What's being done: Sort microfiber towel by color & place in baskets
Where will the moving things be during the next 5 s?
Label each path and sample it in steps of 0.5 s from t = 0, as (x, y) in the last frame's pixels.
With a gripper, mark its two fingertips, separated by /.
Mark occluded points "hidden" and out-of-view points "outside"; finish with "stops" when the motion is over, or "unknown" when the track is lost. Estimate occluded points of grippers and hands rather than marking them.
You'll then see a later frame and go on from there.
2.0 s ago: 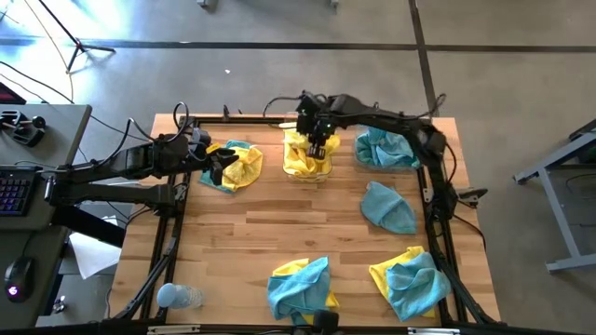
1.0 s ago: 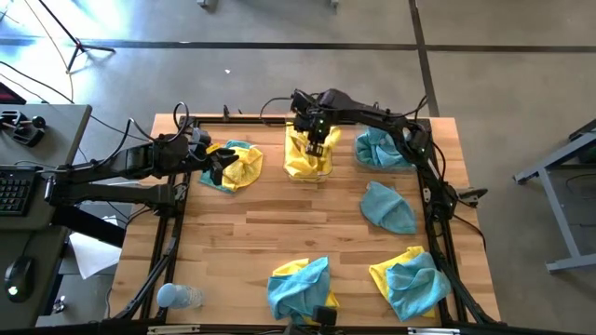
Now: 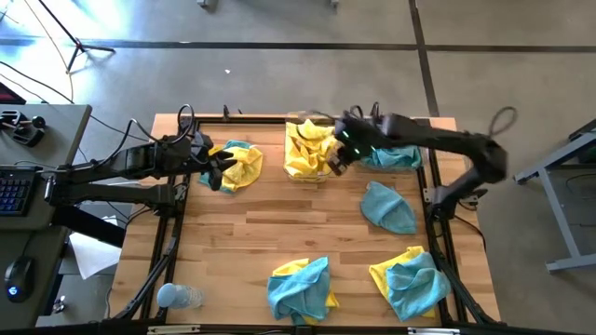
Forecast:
light blue towel: (299, 288) (299, 288) (299, 288) (299, 288) (299, 288) (299, 288) (301, 285) (304, 277) (308, 270) (307, 244) (304, 213)
robot's left gripper: (234, 155)/(237, 160) (238, 160)/(241, 165) (245, 170)/(247, 176) (245, 170)/(247, 176) (251, 182)/(252, 188) (278, 223)/(280, 231) (303, 277)/(305, 285) (298, 282)/(299, 288) (304, 264)/(304, 264) (294, 178)/(294, 178) (291, 169)/(291, 169)
robot's right gripper: (338, 158)/(338, 158) (345, 190)/(345, 190) (358, 210)/(358, 210) (371, 214)/(371, 214) (364, 214)/(364, 214) (366, 224)/(366, 224) (368, 240)/(368, 240) (368, 245)/(368, 245) (368, 244)/(368, 244) (347, 234)/(349, 232) (318, 185)/(325, 172)

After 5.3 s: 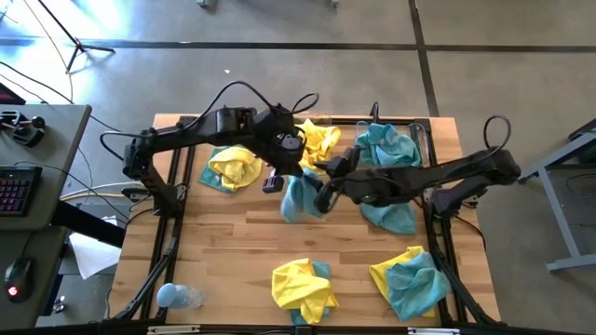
light blue towel: (303, 195) (299, 188) (298, 185) (306, 183) (334, 160) (374, 133) (391, 143) (392, 146) (394, 148) (397, 148) (401, 148)
robot's left gripper: (303, 174)/(303, 174) (307, 163)/(307, 163) (306, 161)/(305, 162) (287, 148)/(286, 154) (265, 157)/(265, 161) (248, 135)/(249, 139) stops
robot's right gripper: (304, 177)/(312, 165) (292, 181)/(299, 170) (295, 176)/(296, 175) (305, 181)/(305, 181) (337, 142)/(337, 142) (388, 114)/(388, 114) (402, 123)/(402, 123) (387, 137)/(387, 137) (391, 139)/(395, 138) (405, 146)/(415, 145) (404, 144)/(413, 142)

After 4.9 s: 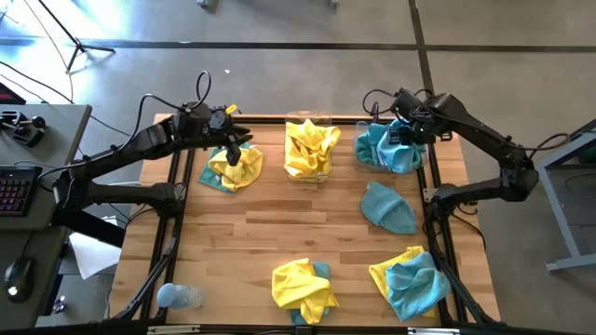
robot's left gripper: (250, 132)/(252, 136) (250, 132)/(252, 136) (250, 131)/(253, 135) (252, 128)/(254, 132) (252, 128)/(254, 132) (252, 128)/(254, 132) (252, 127)/(254, 131) (253, 125)/(255, 129) (245, 126)/(248, 129) (238, 150)/(240, 153) (238, 163)/(239, 164)
robot's right gripper: (408, 141)/(418, 141) (406, 137)/(416, 135) (403, 149)/(408, 148) (386, 160)/(386, 160) (387, 155)/(388, 155) (392, 138)/(398, 138) (386, 150)/(389, 150) (387, 144)/(391, 144) (383, 144)/(387, 144) (350, 164)/(353, 163) (347, 172)/(350, 171)

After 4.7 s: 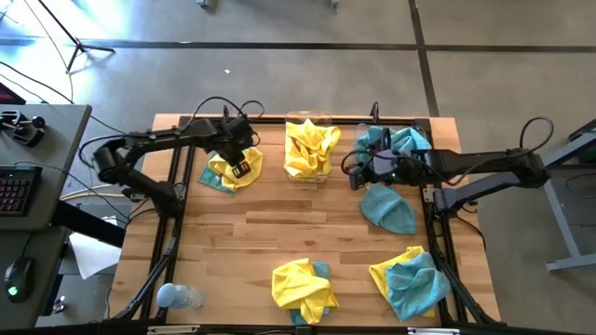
yellow towel: (236, 166) (236, 167) (239, 168) (244, 171) (249, 172) (250, 173) (253, 174) (267, 159) (286, 150) stops
robot's left gripper: (239, 157)/(240, 159) (237, 168)/(238, 168) (242, 147)/(242, 147) (249, 133)/(249, 133) (242, 159)/(245, 162) (236, 167)/(243, 171) (238, 185)/(239, 186) (257, 161)/(257, 161) (278, 153)/(278, 153) stops
robot's right gripper: (346, 169)/(349, 167) (348, 171)/(351, 170) (350, 166)/(354, 164) (327, 160)/(332, 154) (321, 161)/(326, 154) (318, 164)/(323, 157) (318, 165)/(323, 158) (307, 161)/(311, 152) (284, 166)/(285, 154) (285, 167)/(287, 155) (285, 166)/(289, 146)

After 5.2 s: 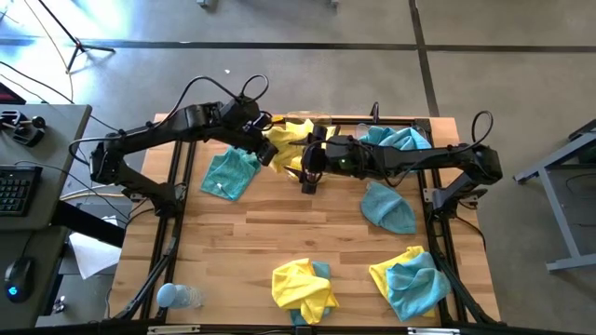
yellow towel: (286, 147) (291, 151) (296, 151) (300, 149) (304, 148) stops
robot's left gripper: (276, 151)/(276, 151) (291, 152)/(291, 152) (289, 145)/(290, 145) (270, 135)/(273, 138) (248, 143)/(251, 146) (240, 140)/(242, 143) (231, 144)/(232, 147) stops
robot's right gripper: (285, 167)/(289, 144) (283, 165)/(288, 143) (285, 158)/(287, 149) (294, 156)/(295, 154) (313, 135)/(314, 135) (304, 147)/(305, 146) (303, 155)/(310, 151) (303, 141)/(311, 136) (301, 148)/(302, 147) (301, 153)/(303, 151) (305, 141)/(312, 137)

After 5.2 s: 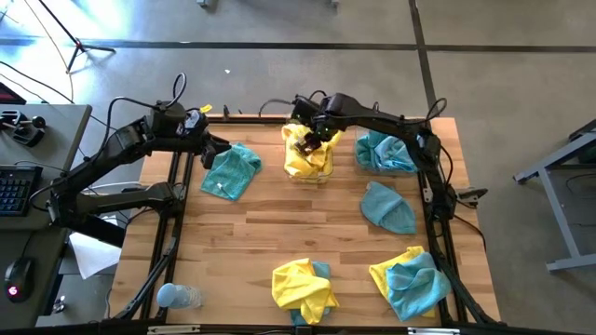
teal towel: (230, 172) (230, 172) (230, 172) (231, 177) (236, 182) (255, 182) (287, 184) (308, 179) (314, 174) (320, 169) (326, 166)
robot's left gripper: (229, 144)/(231, 147) (234, 151)/(236, 154) (238, 154)/(241, 157) (237, 167)/(240, 170) (243, 178)/(243, 178) (252, 176)/(252, 176) (281, 181)/(281, 181) (310, 176)/(310, 176) (319, 167)/(319, 167) (322, 163)/(323, 164) (303, 148)/(306, 152)
robot's right gripper: (314, 143)/(320, 138) (330, 157)/(335, 153) (344, 182)/(347, 180) (339, 198)/(342, 197) (354, 200)/(355, 199) (360, 195)/(360, 194) (343, 171)/(345, 163) (317, 184)/(322, 162) (313, 179)/(321, 158) (317, 169)/(318, 167) (352, 152)/(352, 152)

